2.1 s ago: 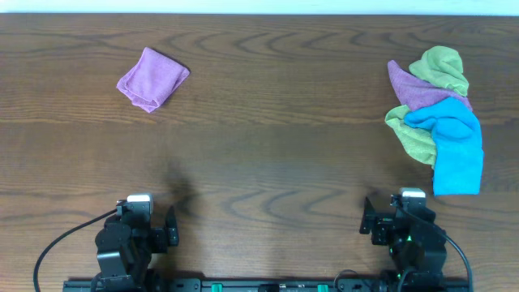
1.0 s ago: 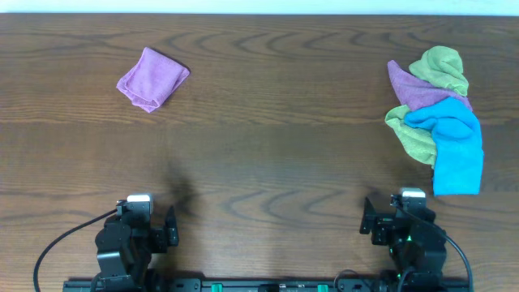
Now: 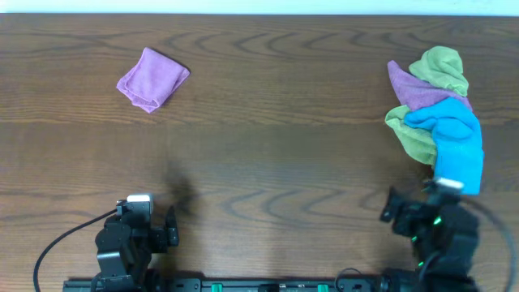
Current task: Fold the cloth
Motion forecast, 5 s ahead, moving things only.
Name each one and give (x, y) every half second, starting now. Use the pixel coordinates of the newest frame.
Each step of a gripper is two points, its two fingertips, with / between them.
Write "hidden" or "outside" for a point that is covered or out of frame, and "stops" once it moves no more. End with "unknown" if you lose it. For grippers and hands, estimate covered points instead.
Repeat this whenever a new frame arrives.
blue cloth: (453, 143) (453, 143) (453, 143) (453, 143) (451, 143) (452, 142) (457, 140) (455, 143) (454, 144) (423, 131) (368, 121)
green cloth: (423, 138) (423, 138) (423, 138) (423, 138) (423, 139) (428, 146) (437, 156) stops
robot's right gripper: (393, 188)/(439, 200) (455, 147)/(506, 173) (468, 142)/(513, 169) (460, 127)/(497, 153) (440, 135)/(466, 159) (461, 136)/(462, 137) (478, 127)/(478, 127) (461, 129)/(484, 145) (449, 157)/(449, 157) (462, 102)/(462, 102) (358, 83)/(358, 83)

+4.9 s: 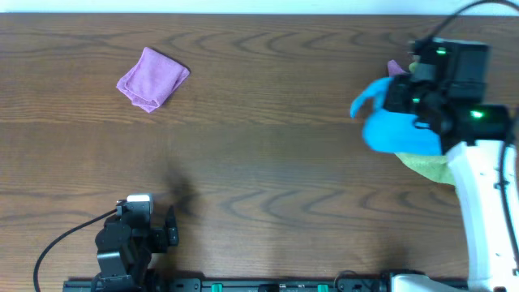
blue cloth: (397, 122) (250, 118) (256, 131) (282, 99) (285, 90) (285, 88) (285, 88) (285, 90) (295, 107) (311, 132) (311, 132)
robot's right gripper: (383, 84)/(383, 84) (266, 107)/(266, 107) (263, 100)/(263, 100) (295, 58)/(308, 56) (289, 96)/(321, 89) (277, 116)/(306, 111) (278, 126)/(299, 122) (291, 125)/(291, 125) (321, 135)/(321, 135) (343, 146)/(366, 150) (332, 150)/(354, 150)

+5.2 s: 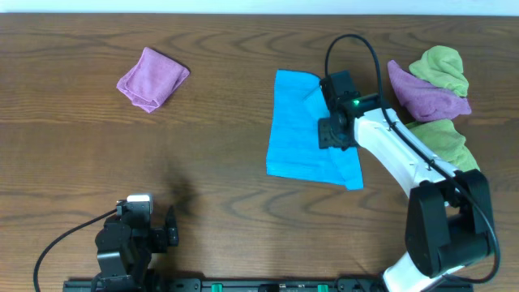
blue cloth: (311, 132) (311, 132) (311, 132) (313, 133) (330, 135) stops
robot's left gripper: (133, 207)/(172, 208) (133, 207)/(172, 208) (133, 207)/(172, 208) (133, 207)/(172, 208) (133, 207)/(172, 208) (133, 207)/(172, 208) (133, 207)/(172, 208) (152, 200)/(187, 201) (181, 182)/(210, 183) (243, 150)/(268, 152) (255, 156)/(279, 147)
robot's right gripper: (326, 138)/(347, 137) (319, 131)/(341, 126) (328, 131)/(335, 129) (350, 126)/(350, 126) (388, 132)/(406, 136) (380, 142)/(408, 149) (371, 139)/(406, 148) (377, 169)/(409, 181) (375, 187)/(402, 202) (371, 185)/(397, 200) (368, 183)/(396, 200)

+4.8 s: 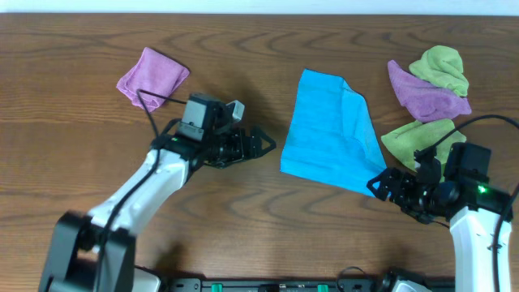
blue cloth: (333, 138) (333, 138) (333, 138) (334, 138) (334, 137) (312, 139) (285, 156) (285, 156) (286, 156) (286, 155) (285, 144)
robot's left gripper: (250, 152)/(275, 145) (267, 162)/(291, 152) (276, 166)/(299, 154) (284, 164)/(308, 153) (294, 161)/(294, 161) (261, 149)/(262, 149) (236, 172)/(237, 172) (236, 172)/(237, 172) (237, 173)/(238, 172) (239, 173)/(240, 173) (241, 176)/(242, 176)
robot's right gripper: (369, 184)/(396, 200) (367, 183)/(395, 199) (367, 183)/(395, 200) (367, 182)/(395, 199) (365, 182)/(393, 199) (366, 184)/(393, 199) (344, 194)/(369, 207) (329, 200)/(349, 212) (326, 198)/(340, 213) (316, 205)/(327, 217) (327, 179)/(327, 179)

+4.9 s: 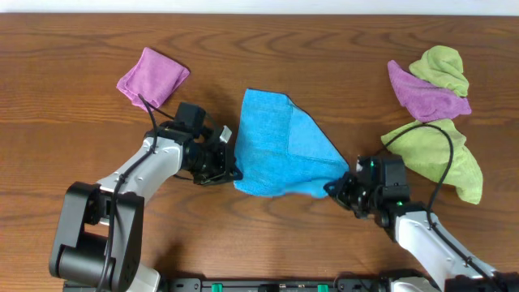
blue cloth: (285, 148) (287, 128) (292, 83) (290, 104) (285, 130) (286, 127) (285, 119) (284, 114) stops
robot's left gripper: (241, 175)/(242, 175) (253, 145)/(253, 145) (254, 62)/(254, 62) (242, 112)/(242, 112) (234, 154)/(234, 154) (239, 150)/(239, 150) (238, 108)/(239, 108) (238, 96)/(239, 96) (234, 100)/(242, 97) (223, 99)/(239, 94) (240, 91)/(241, 91)
robot's right gripper: (326, 186)/(326, 186) (336, 128)/(336, 128) (344, 57)/(344, 57) (345, 102)/(345, 102) (340, 159)/(340, 159) (337, 151)/(337, 151) (333, 113)/(333, 113) (331, 106)/(331, 106) (333, 111)/(336, 112) (326, 122)/(352, 127) (326, 110)/(360, 119)

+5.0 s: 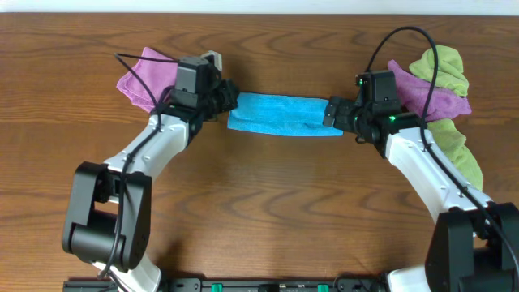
blue cloth: (285, 114) (285, 114) (285, 114) (285, 114) (285, 114) (285, 114) (284, 113) (284, 108) (266, 106) (259, 108) (256, 110)
robot's left gripper: (240, 91)/(241, 91) (248, 108)/(249, 108) (243, 112)/(243, 112) (242, 114)/(243, 114) (242, 115)/(242, 114) (242, 115)/(242, 114) (242, 115)/(242, 115) (242, 115)/(242, 115) (242, 115)/(242, 115) (241, 117)/(242, 117) (223, 96)/(224, 96)
robot's right gripper: (326, 110)/(360, 119) (319, 112)/(350, 122) (314, 114)/(343, 124) (313, 115)/(340, 125) (321, 114)/(348, 124) (323, 115)/(347, 123) (327, 113)/(328, 113) (327, 92)/(327, 92) (286, 85)/(286, 85) (258, 91)/(258, 91) (248, 98)/(248, 98)

